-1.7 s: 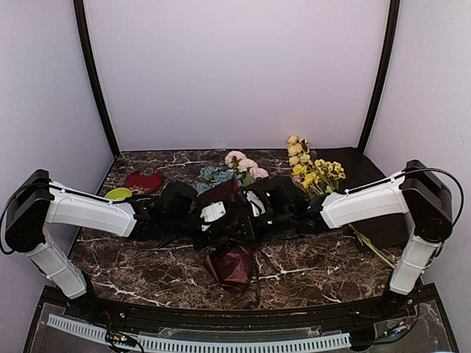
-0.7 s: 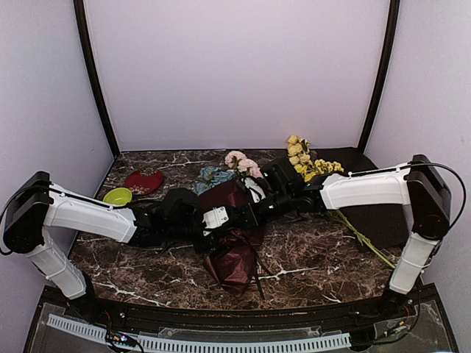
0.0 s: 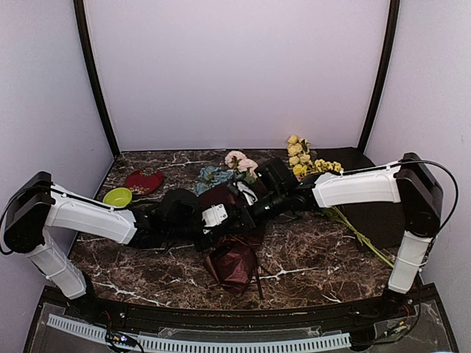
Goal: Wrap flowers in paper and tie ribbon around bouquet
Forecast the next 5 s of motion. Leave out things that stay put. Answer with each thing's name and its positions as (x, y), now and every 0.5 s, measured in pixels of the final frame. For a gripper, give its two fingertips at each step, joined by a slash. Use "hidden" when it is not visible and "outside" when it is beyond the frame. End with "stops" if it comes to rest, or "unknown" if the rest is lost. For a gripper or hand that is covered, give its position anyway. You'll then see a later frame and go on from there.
robot's left gripper: (224, 225)/(226, 231) (225, 224)/(227, 229) (225, 226)/(226, 227) (225, 228)/(225, 228) (225, 228)/(225, 228) (225, 228)/(225, 229) (221, 220)/(227, 233) (202, 224)/(208, 234) (185, 246)/(196, 260) (200, 248)/(207, 259) (199, 244)/(200, 244)
robot's right gripper: (227, 229)/(228, 229) (228, 228)/(228, 228) (230, 229)/(233, 227) (237, 216)/(238, 215) (230, 230)/(231, 229) (228, 230)/(229, 230) (229, 226)/(229, 226) (230, 222)/(231, 222) (230, 222)/(230, 222) (230, 222)/(230, 222) (237, 222)/(237, 222)

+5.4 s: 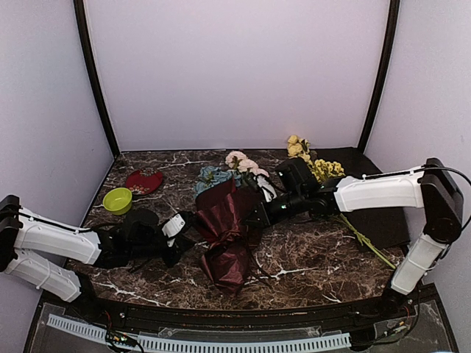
robot's left gripper: (193, 243)/(194, 243) (196, 227)/(205, 243) (211, 232)/(217, 243) (212, 230)/(218, 244) (216, 236)/(221, 246) (215, 230)/(220, 239) (211, 226)/(216, 233) (207, 232)/(212, 240) (204, 242)/(204, 242) (197, 243)/(197, 243) (191, 241)/(192, 241)
robot's right gripper: (243, 221)/(243, 221) (243, 220)/(243, 220) (242, 221)/(242, 221) (242, 221)/(242, 221) (241, 220)/(242, 220) (241, 220)/(242, 220) (241, 220)/(242, 220) (241, 220)/(242, 220) (245, 221)/(245, 221) (263, 231)/(263, 231) (273, 235)/(273, 235)

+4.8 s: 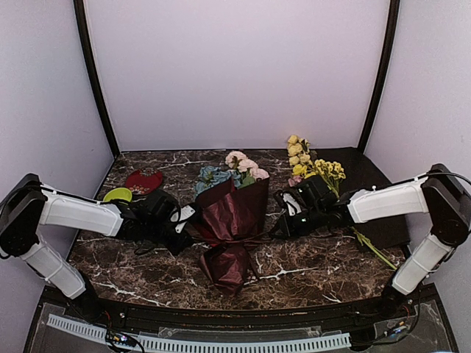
robot's right gripper: (270, 234)/(270, 234) (279, 239)/(279, 239) (282, 246)/(282, 246) (282, 246)/(282, 246) (283, 247)/(283, 247) (271, 238)/(277, 239) (262, 253)/(275, 247) (278, 242)/(290, 238) (252, 277)/(257, 275) (243, 273)/(250, 271) (245, 270)/(245, 270)

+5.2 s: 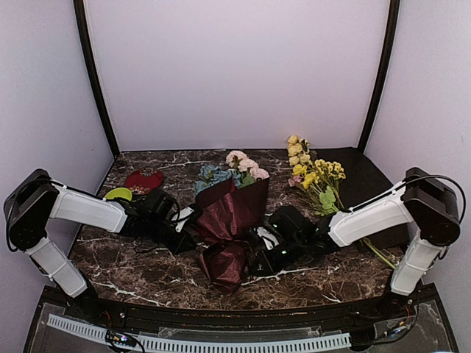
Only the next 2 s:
robot's left gripper: (195, 246)/(195, 247) (196, 247)/(196, 247) (193, 247)/(198, 250) (164, 223)/(187, 229) (110, 201)/(135, 194)
robot's right gripper: (250, 272)/(250, 272) (261, 283)/(262, 283) (277, 251)/(286, 249) (334, 182)/(358, 191) (366, 174)/(389, 187)

